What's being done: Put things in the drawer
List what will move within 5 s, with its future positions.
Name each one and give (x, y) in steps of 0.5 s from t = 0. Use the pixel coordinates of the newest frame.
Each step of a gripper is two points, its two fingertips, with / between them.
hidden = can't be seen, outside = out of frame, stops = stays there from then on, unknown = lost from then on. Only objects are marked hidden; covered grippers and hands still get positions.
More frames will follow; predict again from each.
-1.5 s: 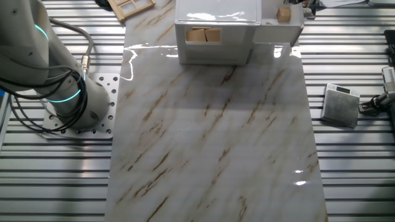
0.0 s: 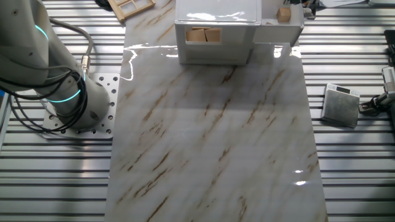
gripper: (285, 5)/(285, 5) (285, 5)/(285, 5) (285, 5)/(285, 5) (285, 5)/(285, 5) (287, 10)/(287, 10) (289, 30)/(289, 30) (290, 35)/(290, 35) (289, 35)/(289, 35) (291, 34)/(291, 34) (308, 24)/(308, 24) (315, 26)/(315, 26)

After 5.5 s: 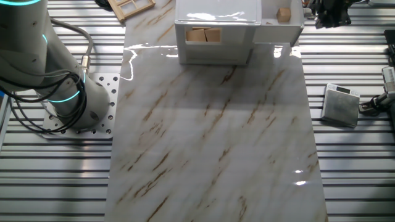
white plastic drawer: (264, 21) (264, 21) (264, 21) (258, 22) (255, 23) (254, 23) stops
small wooden cube: (284, 15) (284, 15) (284, 15) (280, 16) (277, 17) (276, 17) stops
gripper: (317, 27)/(317, 27) (314, 27)/(314, 27) (310, 27)/(310, 27) (300, 31)/(300, 31) (294, 33)/(294, 33) stops

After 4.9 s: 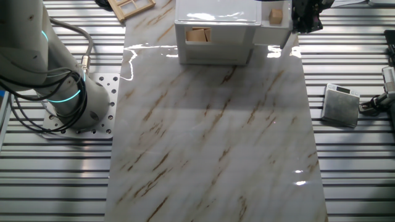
white plastic drawer: (254, 23) (242, 22) (236, 22) (228, 21) (222, 21) stops
small wooden cube: (276, 17) (266, 16) (260, 15) hidden hidden hidden hidden hidden hidden hidden hidden
gripper: (292, 32)/(292, 32) (280, 32)/(280, 32) (274, 29)/(274, 29) (269, 28)/(269, 28) (264, 27)/(264, 27) (260, 26)/(260, 26) (264, 25)/(264, 25) (276, 24)/(276, 24) (273, 27)/(273, 27) (268, 27)/(268, 27) (263, 26)/(263, 26)

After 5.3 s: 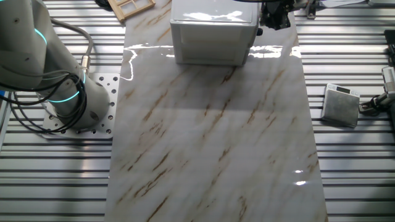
gripper: (261, 25)/(261, 25) (258, 24)/(258, 24) (259, 24)/(259, 24) (270, 29)/(270, 29) (271, 42)/(271, 42) (271, 43)/(271, 43) (271, 43)/(271, 43) (271, 44)/(271, 44) (270, 68)/(270, 68) (273, 93)/(273, 93) (271, 94)/(271, 94)

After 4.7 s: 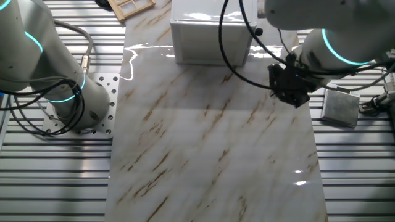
gripper: (272, 94)/(272, 94) (271, 94)/(271, 94) (271, 94)/(271, 94) (273, 106)/(273, 106) (276, 131)/(276, 131) (274, 137)/(274, 137) (274, 138)/(274, 138) (273, 137)/(273, 137) (272, 136)/(272, 136) (272, 136)/(272, 136) (277, 141)/(277, 141)

